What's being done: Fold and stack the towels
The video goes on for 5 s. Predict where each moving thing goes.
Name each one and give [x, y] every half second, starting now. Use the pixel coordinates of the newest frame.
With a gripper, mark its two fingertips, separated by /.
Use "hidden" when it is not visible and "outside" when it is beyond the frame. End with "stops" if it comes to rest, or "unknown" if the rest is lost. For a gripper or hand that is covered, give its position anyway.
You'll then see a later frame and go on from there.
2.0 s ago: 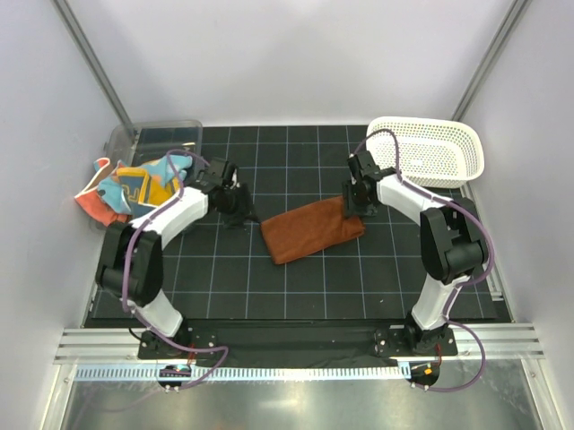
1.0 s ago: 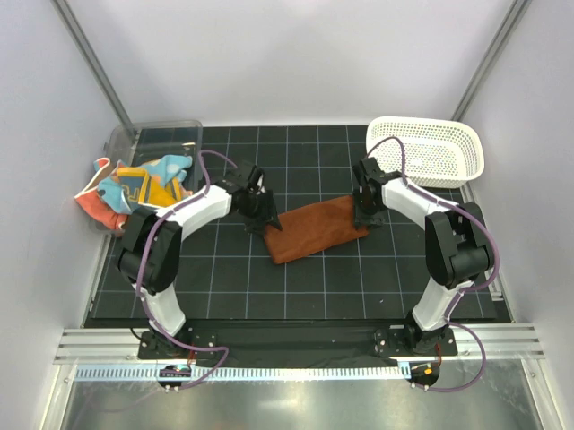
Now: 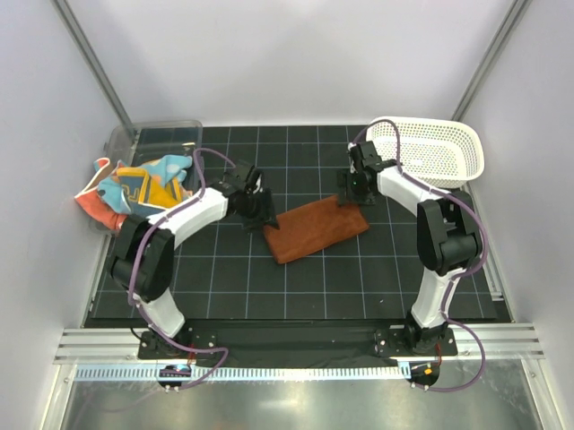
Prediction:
brown towel: [315, 228] [312, 228] [307, 228] [305, 229] [304, 229] [308, 220] [326, 190] [357, 162] [379, 154] [395, 153] [413, 153]
robot's left gripper: [264, 232]/[278, 228] [277, 243]/[289, 238] [265, 240]/[278, 236] [264, 240]/[277, 236] [264, 240]/[277, 236] [246, 226]/[261, 222] [232, 222]/[249, 218] [237, 226]/[254, 222] [238, 227]/[255, 224] [241, 220]/[258, 217] [243, 219]/[261, 215]
robot's right gripper: [340, 206]/[359, 206] [341, 206]/[360, 208] [335, 214]/[353, 217] [330, 216]/[345, 220] [339, 225]/[340, 225] [343, 207]/[343, 207] [348, 168]/[348, 168] [393, 148]/[394, 148] [413, 144]/[414, 144] [432, 150]/[433, 150] [446, 151]/[447, 152]

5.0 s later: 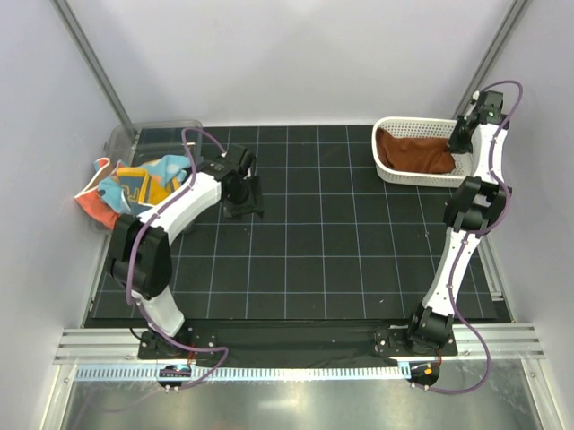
brown towel: [413, 153] [421, 153] [427, 154] stops
yellow and blue tiger towel: [151, 194] [151, 194] [151, 194] [151, 194] [151, 194] [154, 197] [156, 197] [158, 197] [183, 162] [234, 173] [279, 249]
robot's left gripper: [243, 219]/[261, 215] [245, 217]/[264, 214] [247, 218]/[266, 215] [246, 211]/[266, 207] [241, 195]/[261, 192] [160, 163]/[183, 149] [145, 199]/[163, 184] [156, 196]/[158, 195] [161, 129]/[161, 129] [262, 161]/[262, 161] [295, 269]/[308, 268]
robot's right gripper: [446, 151]/[447, 152] [455, 146]/[456, 147] [451, 141]/[467, 148] [407, 135]/[411, 137] [403, 141]/[407, 144] [386, 94]/[412, 106] [330, 179]/[356, 185] [328, 180]/[354, 185] [328, 179]/[355, 183] [335, 176]/[362, 180] [340, 213]/[364, 221]

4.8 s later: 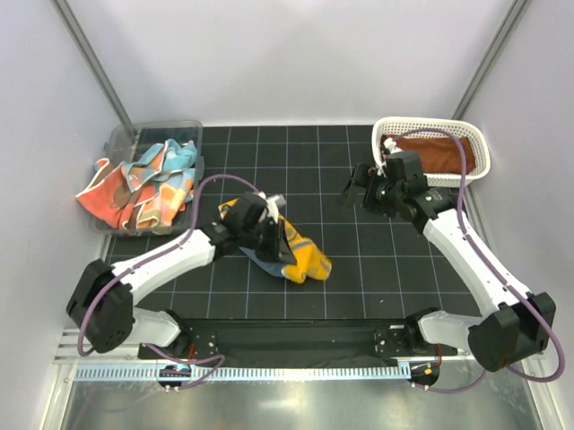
yellow and blue tiger towel: [276, 243] [282, 260] [284, 259] [290, 261] [309, 272] [314, 273] [317, 275] [318, 277] [304, 259] [293, 260] [316, 247]
robot's left gripper: [294, 261]/[296, 261] [259, 217]/[276, 212] [218, 224]/[235, 215] [214, 217]/[231, 208] [251, 229]/[268, 223] [306, 216]/[321, 217] [326, 230]/[339, 233] [326, 239]/[326, 239] [275, 198]/[275, 198] [240, 209]/[240, 209] [273, 204]/[273, 204]
robot's right gripper: [339, 200]/[366, 208] [331, 224]/[345, 229] [266, 206]/[280, 206] [281, 227]/[282, 227] [325, 266]/[326, 266] [339, 257]/[355, 258] [352, 252]/[368, 254] [349, 236]/[366, 243] [333, 220]/[348, 228] [297, 212]/[311, 218] [326, 208]/[326, 208]

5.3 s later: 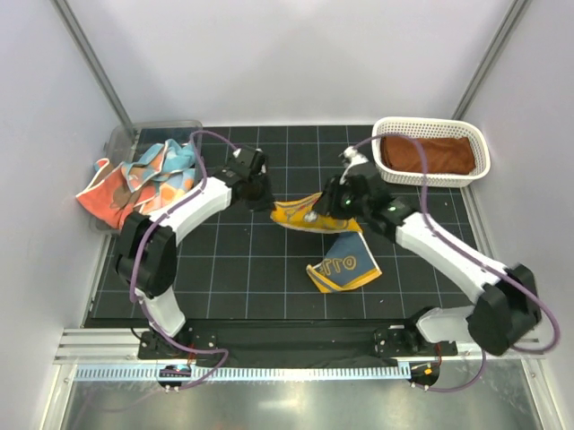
yellow and blue tiger towel: [332, 238] [309, 244] [307, 248] [303, 268] [304, 263] [312, 234] [320, 204] [317, 193] [303, 198] [299, 175] [314, 190]
robot's left gripper: [274, 207]/[274, 207] [239, 219]/[239, 219] [235, 232]/[235, 232] [231, 242]/[231, 242] [231, 243]/[231, 243] [240, 225]/[240, 225] [254, 149]/[254, 149] [267, 172]/[267, 172] [251, 132]/[251, 132] [272, 114]/[272, 114] [279, 137]/[279, 137]
robot's right gripper: [315, 208]/[324, 209] [316, 199]/[334, 204] [295, 235]/[309, 236] [302, 251]/[317, 250] [297, 241]/[311, 242] [311, 223]/[311, 223] [351, 160]/[351, 160] [375, 166]/[375, 166] [357, 118]/[357, 118] [345, 124]/[345, 124] [365, 132]/[365, 132]

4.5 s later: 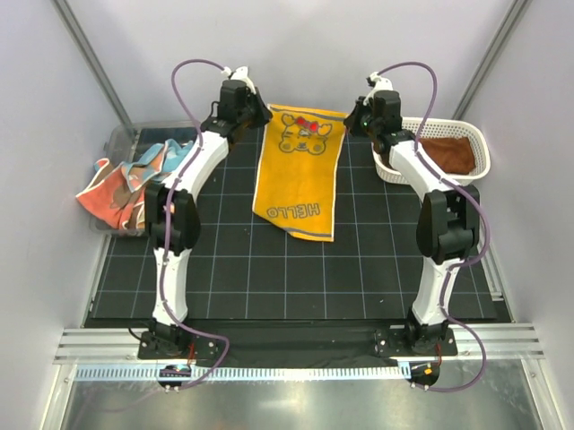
yellow and blue tiger towel: [299, 173] [315, 191] [316, 203] [297, 196] [290, 188] [290, 200] [289, 209] [289, 212] [289, 214] [290, 216] [291, 219]
robot's left gripper: [272, 114]/[272, 114] [280, 141]/[280, 141] [268, 155]/[268, 155] [257, 117]/[257, 117] [258, 135]/[258, 135] [255, 165]/[255, 165] [255, 190]/[255, 190] [253, 198]/[253, 198] [250, 205]/[250, 205] [249, 219]/[251, 219] [243, 211]/[257, 207]
robot's right gripper: [345, 122]/[345, 122] [368, 136]/[368, 136] [375, 153]/[375, 153] [341, 119]/[341, 119] [332, 129]/[332, 129] [330, 162]/[330, 162] [330, 191]/[330, 191] [327, 199]/[327, 199] [324, 214]/[324, 214] [325, 223]/[325, 223] [328, 236]/[328, 236]

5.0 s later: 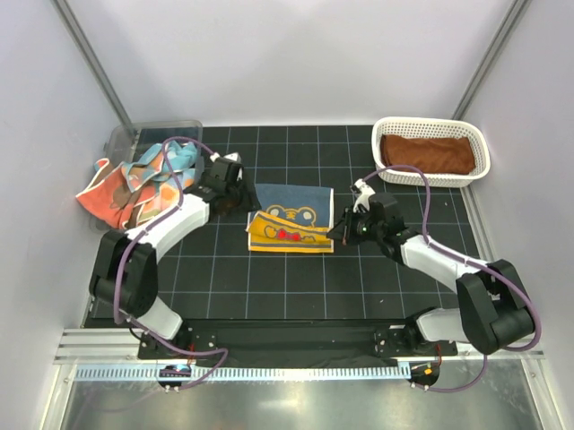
yellow and blue tiger towel: [291, 219] [291, 219] [291, 219] [291, 219] [291, 187] [292, 201] [290, 210] [288, 217] [286, 221] stops
robot's left gripper: [244, 211]/[259, 207] [253, 215]/[266, 213] [254, 216]/[264, 215] [260, 206]/[260, 206] [255, 120]/[255, 120] [263, 151]/[263, 151] [261, 179]/[261, 179] [258, 198]/[258, 198] [253, 192]/[253, 192] [249, 203]/[249, 203] [248, 204]/[248, 204]
robot's right gripper: [328, 235]/[328, 235] [328, 237]/[328, 237] [328, 235]/[328, 235] [329, 225]/[329, 225] [332, 128]/[332, 128] [329, 150]/[329, 150] [332, 177]/[332, 177] [324, 206]/[324, 206] [329, 202]/[329, 202] [325, 226]/[325, 226] [324, 223]/[324, 223]

